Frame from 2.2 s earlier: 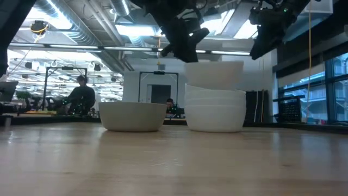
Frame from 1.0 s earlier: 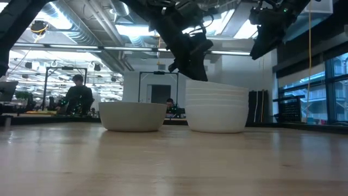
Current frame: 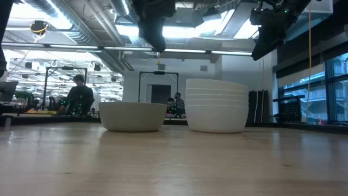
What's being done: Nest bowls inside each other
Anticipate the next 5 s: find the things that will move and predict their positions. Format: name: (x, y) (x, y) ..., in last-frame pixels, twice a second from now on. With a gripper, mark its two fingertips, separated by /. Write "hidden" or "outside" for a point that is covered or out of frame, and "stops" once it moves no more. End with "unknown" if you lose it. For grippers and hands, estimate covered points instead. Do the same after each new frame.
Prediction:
beige bowl: (133, 117) (133, 117) (133, 117) (133, 117) (133, 117) (133, 117) (133, 117) (133, 117) (140, 109) (162, 72) (184, 35)
robot's left gripper: (162, 52)/(164, 50) (146, 87)/(148, 86) (140, 99)/(141, 98) (137, 101)/(137, 100) (136, 102)/(136, 101) (137, 103)/(136, 103) (137, 109)/(136, 109) (137, 109)/(137, 109) (139, 107)/(139, 107) (153, 71)/(153, 71) (175, 41)/(175, 41)

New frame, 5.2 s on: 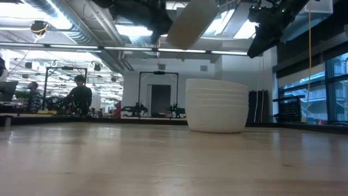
white bowl: (217, 95) (217, 95) (216, 95) (206, 94) (192, 92) stops
white bowl: (217, 103) (217, 103) (216, 103) (206, 101) (192, 100) stops
white bowl: (217, 108) (217, 108) (216, 108) (206, 107) (193, 106) stops
white bowl: (217, 113) (217, 113) (216, 113) (206, 113) (193, 112) stops
white bowl: (217, 119) (217, 119) (216, 119) (206, 118) (193, 118) stops
beige bowl: (192, 21) (211, 42) (216, 64) (203, 82) (192, 88) stops
robot's left gripper: (183, 32)/(183, 32) (201, 44)/(201, 44) (202, 67)/(202, 67) (189, 80)/(189, 80) (182, 83)/(182, 83) (195, 76)/(198, 73) (194, 39)/(194, 32) (136, 39)/(134, 30) (92, 69)/(88, 62) (63, 64)/(61, 57) (25, 73)/(14, 64)
robot's right gripper: (249, 55)/(251, 57) (256, 48)/(259, 49) (261, 44)/(264, 46) (261, 45)/(263, 47) (261, 45)/(263, 47) (261, 45)/(263, 47) (260, 45)/(263, 47) (253, 48)/(256, 50) (247, 55)/(250, 57) (243, 51)/(246, 53) (243, 51)/(246, 53)

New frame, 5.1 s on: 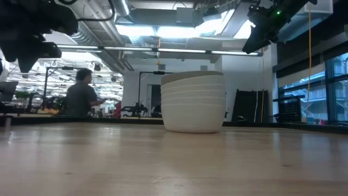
dark gray bowl: hidden hidden hidden hidden (15, 103) (79, 72) (143, 42) (173, 36) (181, 48) (187, 59) (186, 67)
robot's left gripper: (24, 72)/(11, 62) (10, 84)/outside (8, 103)/outside outside outside (77, 86)/(77, 86) (146, 44)/(146, 44) (163, 45)/(164, 45) (173, 64)/(173, 64) (174, 73)/(174, 73) (171, 78)/(172, 78)

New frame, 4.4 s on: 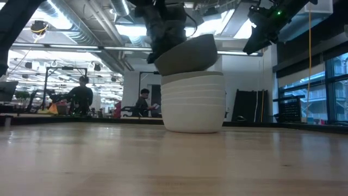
dark gray bowl: (187, 58) (186, 65) (186, 73) (185, 77) stops
robot's left gripper: (173, 71)/(173, 71) (171, 78)/(171, 78) (176, 78)/(179, 75) (179, 36)/(181, 32) (151, 16)/(153, 13) (128, 17)/(130, 14) (120, 28)/(123, 25) (110, 33)/(112, 30) stops
robot's right gripper: (244, 52)/(247, 54) (244, 52)/(248, 54) (244, 52)/(248, 54) (251, 39)/(254, 41) (266, 20)/(269, 24) (271, 30)/(274, 33) (279, 30)/(283, 34) (282, 31)/(286, 35) stops

